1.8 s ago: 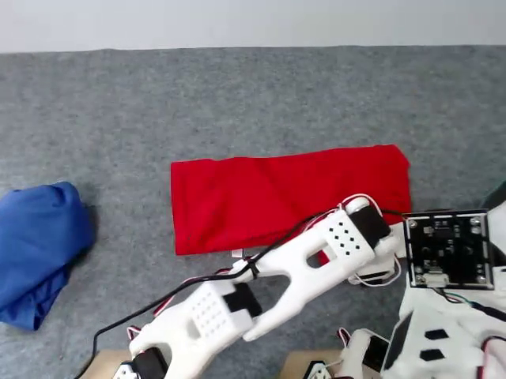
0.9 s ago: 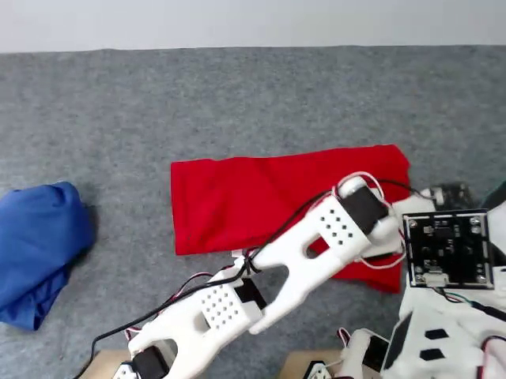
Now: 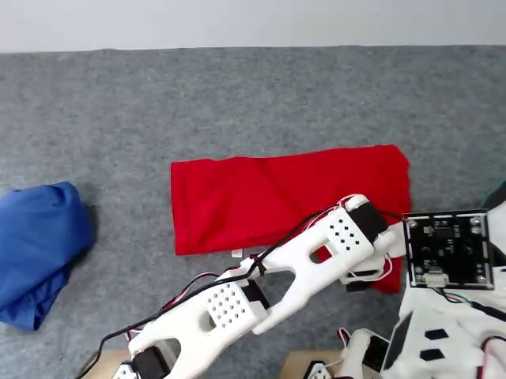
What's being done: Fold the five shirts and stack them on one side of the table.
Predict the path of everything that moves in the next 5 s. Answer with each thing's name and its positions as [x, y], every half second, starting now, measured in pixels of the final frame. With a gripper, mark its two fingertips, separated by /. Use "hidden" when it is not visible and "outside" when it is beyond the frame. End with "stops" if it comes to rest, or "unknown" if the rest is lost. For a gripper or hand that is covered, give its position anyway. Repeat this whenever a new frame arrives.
red shirt: [299, 206] [299, 205] [297, 203] [292, 198] stops
left gripper: [350, 272]/[357, 289] [358, 271]/[362, 276] [364, 251]/[368, 256] [340, 210]/[344, 215] [327, 203]/[332, 208] [319, 196]/[329, 206] [320, 189]/[332, 201] [316, 222]/[326, 232] [314, 221]/[323, 231] [262, 201]/[278, 209] [210, 182]/[232, 187]

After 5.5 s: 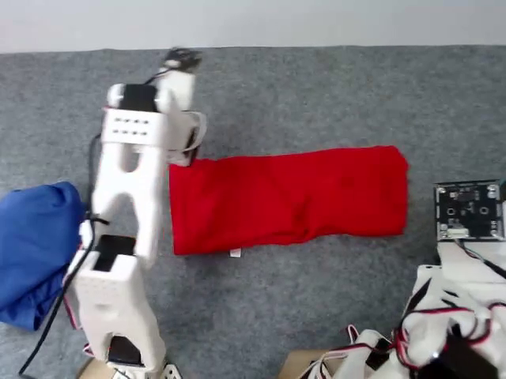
red shirt: [288, 198] [288, 198] [288, 198] [289, 198] [286, 198] [272, 197] [257, 196] [261, 195] [276, 196] [288, 196] [287, 196]
left gripper: [158, 162]/[187, 164] [146, 182]/[175, 186] [154, 195]/[178, 199] [175, 203]/[190, 206] [193, 206]/[199, 208] [191, 188]/[197, 190] [189, 170]/[195, 173] [222, 168]/[229, 172] [279, 178]/[286, 183] [306, 178]/[314, 183] [213, 141]/[227, 145]
right gripper: [436, 316]/[448, 316] [436, 320]/[448, 320] [437, 322]/[448, 322] [437, 321]/[449, 321] [437, 321]/[449, 321] [438, 320]/[449, 320] [438, 320]/[450, 320] [439, 319]/[451, 319] [440, 319]/[452, 319] [441, 315]/[453, 315] [443, 302]/[455, 302]

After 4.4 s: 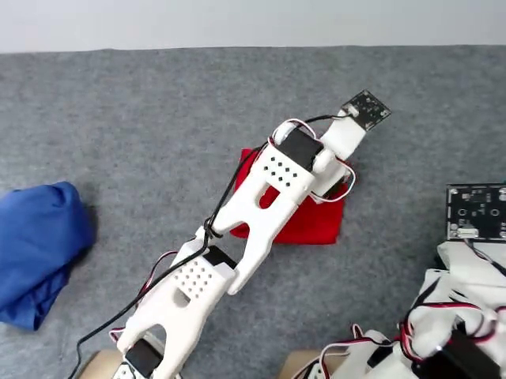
red shirt: [288, 196] [287, 196] [287, 197] [287, 197] [287, 197] [287, 197] [287, 197] [287, 197] [288, 198] [292, 200] [296, 203]
left gripper: [325, 186]/[331, 191] [232, 148]/[245, 152] [138, 111]/[158, 114] [33, 206]/[53, 211] outside outside outside outside outside outside outside
right gripper: [441, 318]/[453, 318] [443, 304]/[455, 304] [444, 291]/[456, 291] [393, 227]/[405, 225] [340, 196]/[357, 191] [298, 177]/[317, 171] [300, 179]/[314, 174] [302, 181]/[312, 177] [308, 186]/[314, 184] [317, 197]/[324, 194] [327, 208]/[334, 205]

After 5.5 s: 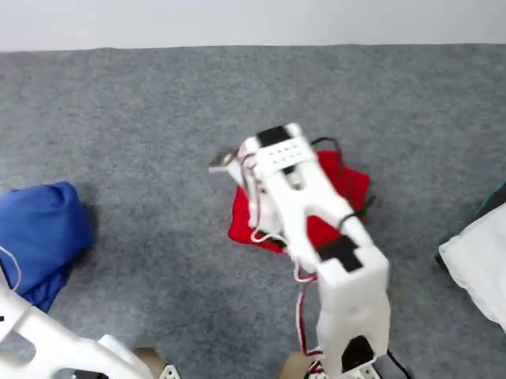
red shirt: [297, 204] [297, 204] [297, 204] [291, 204] [288, 204] [288, 204] [288, 204] [288, 204] [288, 204] [288, 204] [287, 199]
right gripper: [279, 246]/[286, 242] [258, 228]/[266, 224] [289, 173]/[296, 169] [254, 175]/[260, 170] [252, 171]/[260, 166] [300, 158]/[312, 153] [324, 164]/[339, 159] [327, 168]/[344, 163] [329, 165]/[347, 160] [326, 176]/[338, 172] [317, 167]/[326, 163]

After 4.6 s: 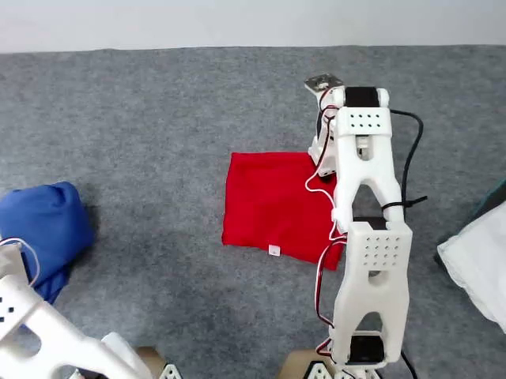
right gripper: [325, 179]/[335, 175] [315, 163]/[323, 160] [326, 159]/[333, 156] [316, 154]/[328, 150] [319, 167]/[331, 163] [325, 177]/[336, 173] [324, 165]/[335, 161] [317, 171]/[334, 168] [310, 177]/[332, 175] [299, 193]/[326, 191] [299, 197]/[313, 196]

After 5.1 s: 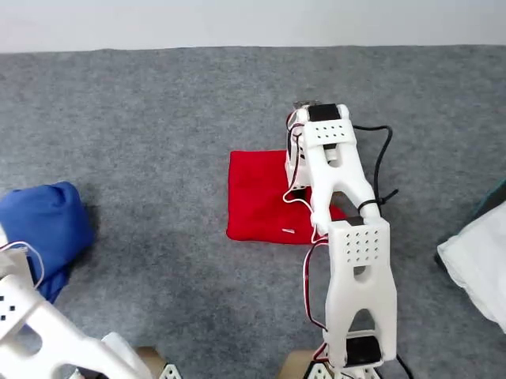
red shirt: [288, 197] [311, 192] [352, 170] [356, 167] [356, 167] [356, 166] [355, 164] [354, 161] [369, 165] [431, 175] [473, 212]
left gripper: [15, 284]/[21, 289] [15, 284]/[21, 289] [16, 285]/[22, 289] [19, 286]/[25, 291] [19, 286]/[25, 291] [19, 286]/[25, 291] [19, 286]/[25, 291] [19, 286]/[25, 291] [19, 286]/[25, 291] [21, 285]/[27, 290] [30, 282]/[36, 286]
right gripper: [299, 197]/[310, 197] [333, 186]/[343, 184] [382, 163]/[392, 157] [377, 152]/[397, 146] [366, 142]/[394, 148] [342, 150]/[371, 167] [345, 161]/[368, 175] [352, 161]/[363, 167] [371, 155]/[381, 159] [423, 149]/[432, 154] outside

